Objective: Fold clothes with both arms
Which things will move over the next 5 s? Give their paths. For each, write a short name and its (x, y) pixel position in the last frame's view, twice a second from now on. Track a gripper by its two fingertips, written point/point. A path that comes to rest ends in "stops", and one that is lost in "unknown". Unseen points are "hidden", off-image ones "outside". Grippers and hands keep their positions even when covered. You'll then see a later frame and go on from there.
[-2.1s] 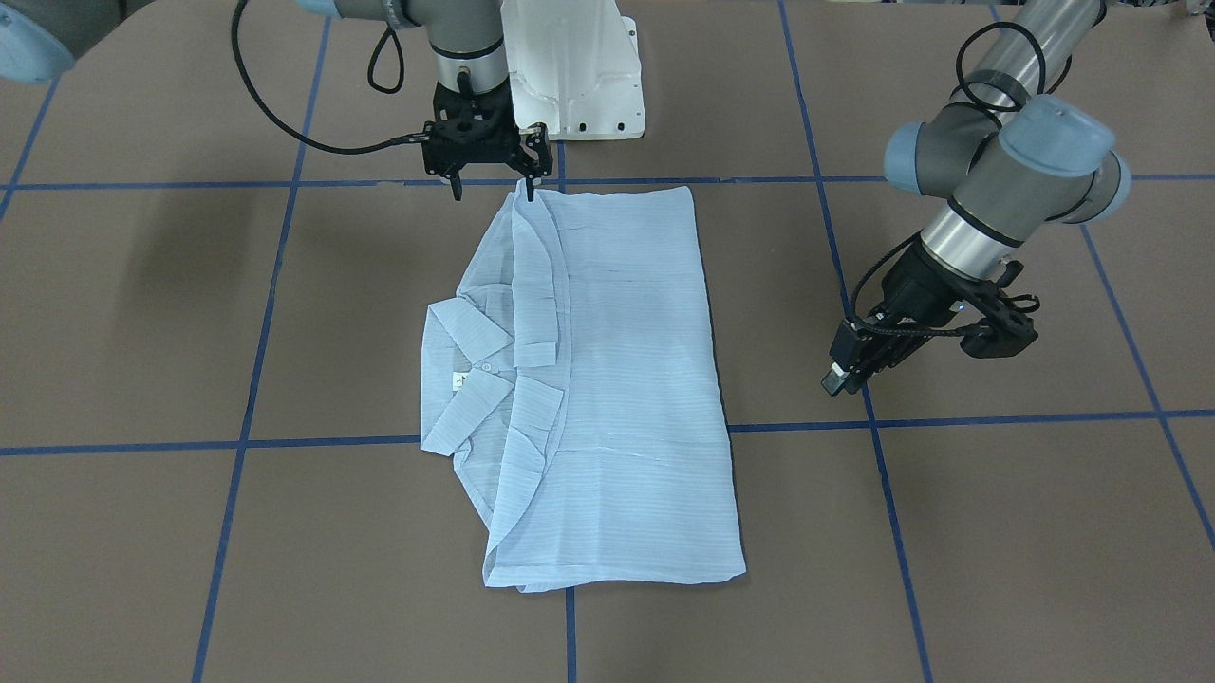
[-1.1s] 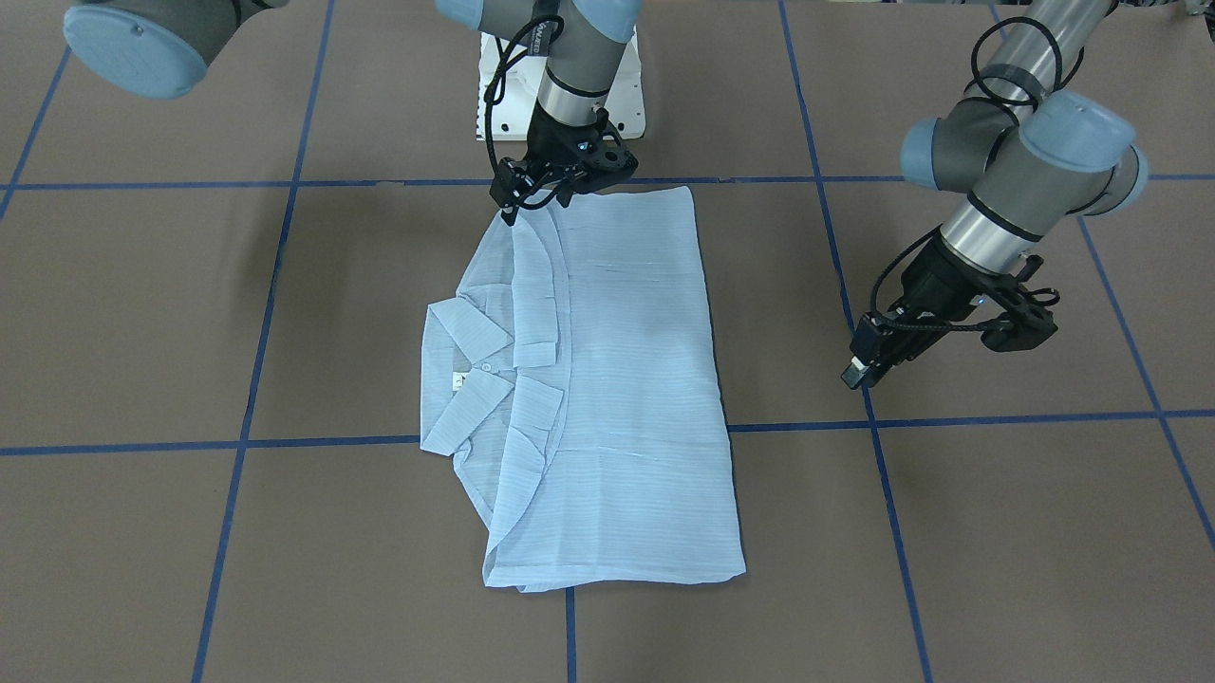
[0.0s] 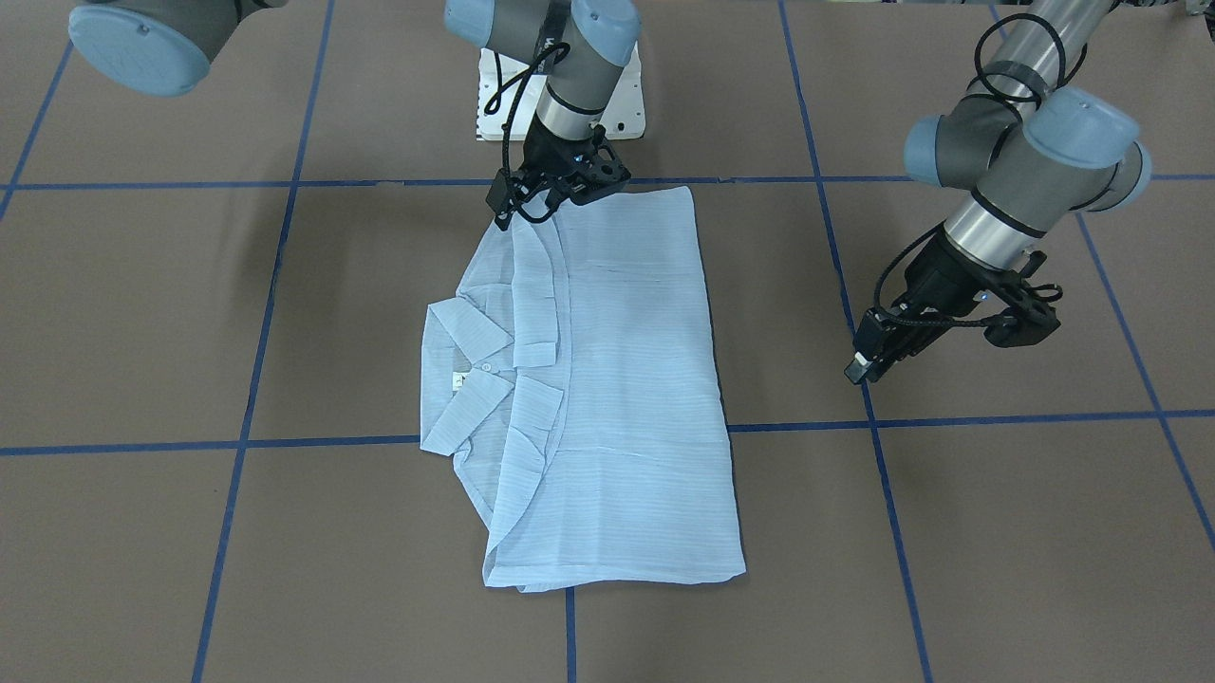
robot's left gripper: (866, 378)/(849, 379) (864, 375)/(848, 377) (863, 368)/(846, 369) (863, 356)/(847, 357) (861, 350)/(844, 350) (861, 349)/(844, 349) (861, 348)/(844, 348) (865, 345)/(848, 346) stops
robot's right gripper: (545, 213)/(499, 230) (513, 223)/(464, 239) (469, 221)/(417, 235) (466, 226)/(411, 239) (499, 250)/(436, 254) (528, 241)/(476, 220) (530, 229)/(495, 195) (531, 229)/(500, 193) (534, 237)/(505, 201) stops

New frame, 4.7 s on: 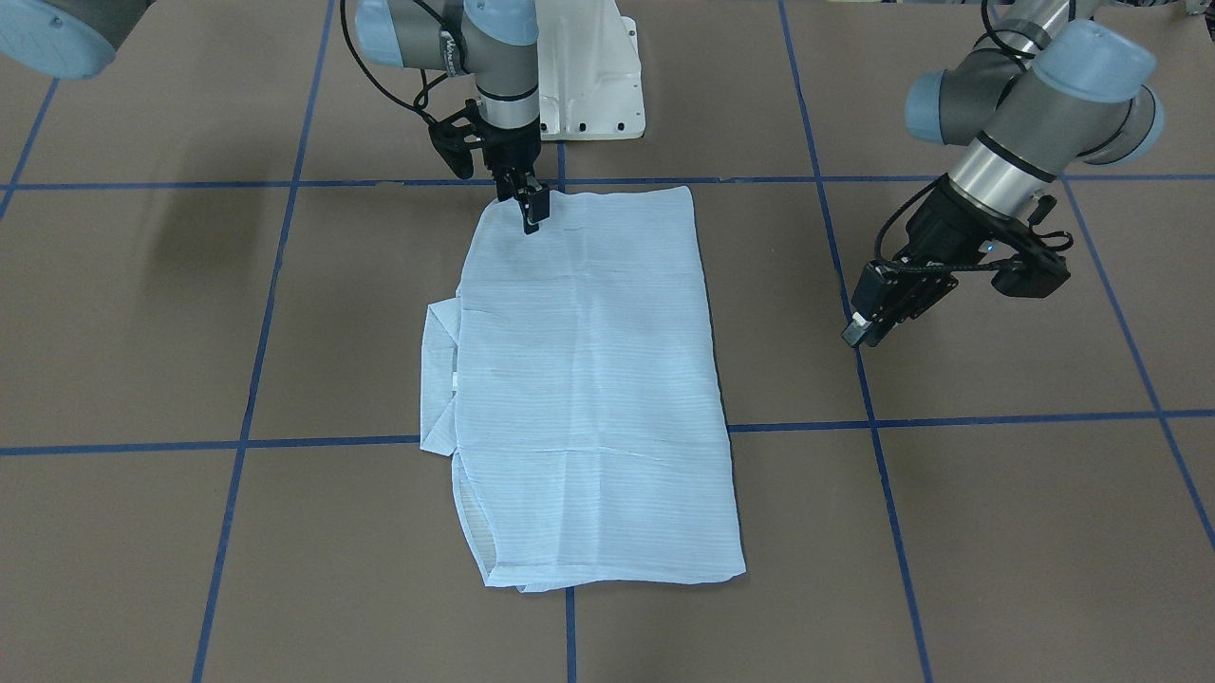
light blue shirt: (589, 391) (589, 391) (589, 391) (587, 386) (585, 381) (583, 378) (583, 378) (583, 378) (583, 378) (582, 374) (578, 350)
robot's left gripper: (865, 343)/(848, 343) (868, 335)/(851, 335) (871, 330)/(855, 330) (870, 329)/(854, 329) (809, 300)/(796, 304) (723, 235)/(713, 242) (687, 193)/(676, 200) (681, 184)/(669, 192) (680, 183)/(668, 191) (671, 185)/(670, 185) (655, 138)/(655, 138)
robot's right gripper: (531, 234)/(506, 203) (531, 231)/(508, 205) (529, 226)/(516, 211) (522, 215)/(522, 214) (516, 202)/(515, 201) (514, 200)/(513, 199) (515, 200)/(515, 199) (515, 200)/(515, 199) (516, 200)/(516, 199) (516, 198)/(515, 197) (513, 181)/(512, 180)

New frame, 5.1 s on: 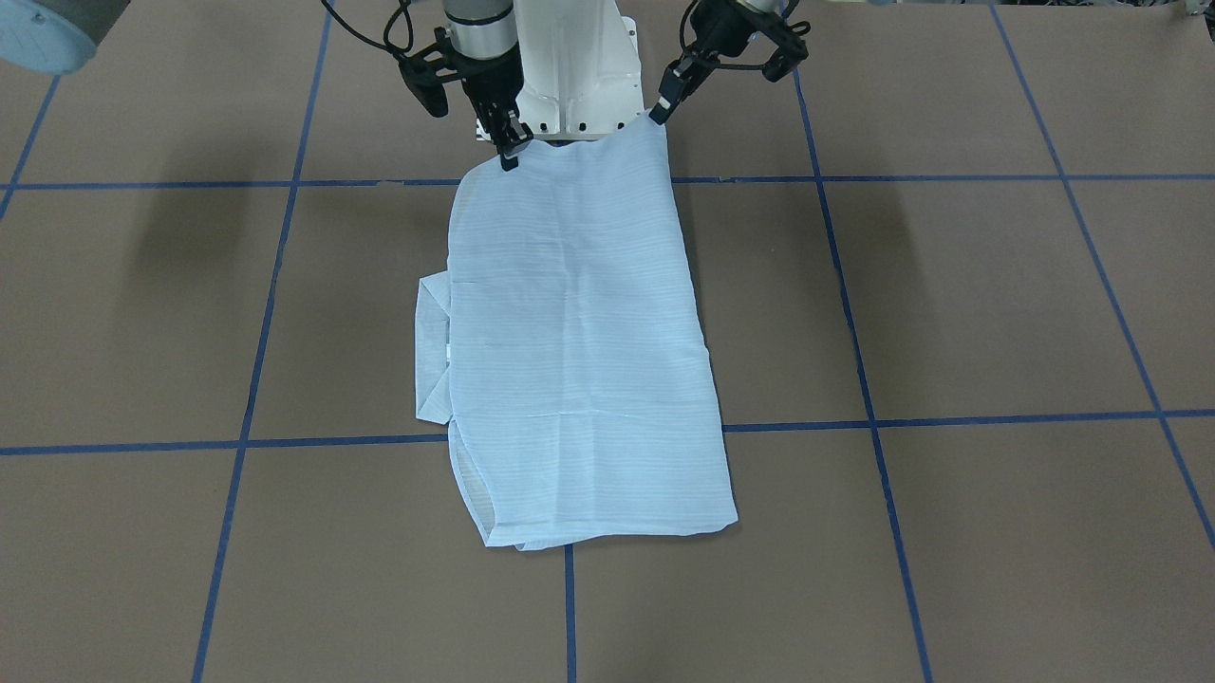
light blue shirt: (577, 345) (576, 357) (576, 369) (576, 383) (579, 405) (581, 415) stops
robot's left gripper: (654, 121)/(654, 121) (662, 94)/(661, 94) (684, 212)/(684, 212) (714, 335)/(714, 335) (731, 440)/(731, 440) (806, 507)/(788, 525) (847, 490)/(816, 507) (971, 416)/(917, 414) (1187, 356)/(1110, 334) outside outside
robot's right gripper: (509, 168)/(509, 167) (481, 137)/(480, 136) (500, 250)/(500, 249) (518, 360)/(517, 358) (520, 442)/(518, 439) (493, 543)/(462, 510) (394, 583)/(331, 531) (213, 561)/(137, 531) outside outside outside

